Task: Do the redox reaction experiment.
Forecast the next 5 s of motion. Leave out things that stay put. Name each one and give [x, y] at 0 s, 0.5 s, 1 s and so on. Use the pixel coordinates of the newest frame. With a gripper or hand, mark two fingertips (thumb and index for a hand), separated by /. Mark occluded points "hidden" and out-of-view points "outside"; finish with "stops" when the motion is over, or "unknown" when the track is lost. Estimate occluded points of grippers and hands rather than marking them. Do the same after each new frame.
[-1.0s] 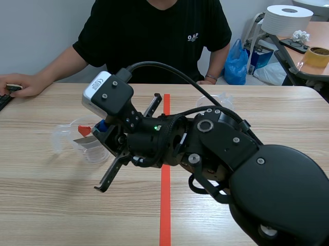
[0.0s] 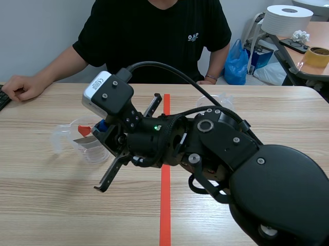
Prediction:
robot's right gripper: [96, 131]/[96, 131] [89, 120]/[89, 120] [61, 80]/[61, 80] outside outside outside [89, 25]/outside [121, 123]/[154, 71] [107, 164]/[133, 112] [76, 140]/[104, 94] [76, 140]/[100, 99]

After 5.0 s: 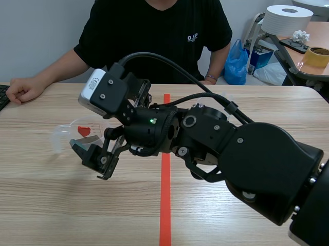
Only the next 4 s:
metal strip with red clip: [90, 144] [89, 138] [87, 132] [84, 115] [80, 90] [91, 63] [147, 51] [207, 45] [227, 52]
human hand on the left: [18, 99]/[20, 104] [18, 99]/[20, 104] [18, 99]/[20, 104] [18, 99]/[20, 104] [18, 99]/[20, 104] [18, 99]/[20, 103] [17, 98]/[19, 102] [13, 97]/[12, 101] [11, 100]/[3, 104]
robot's right gripper: [76, 140]/[100, 99] [88, 124]/[93, 116] [87, 115]/[88, 114] [71, 98]/[72, 97] [60, 53]/[61, 52] outside outside outside [233, 8]/[234, 8]

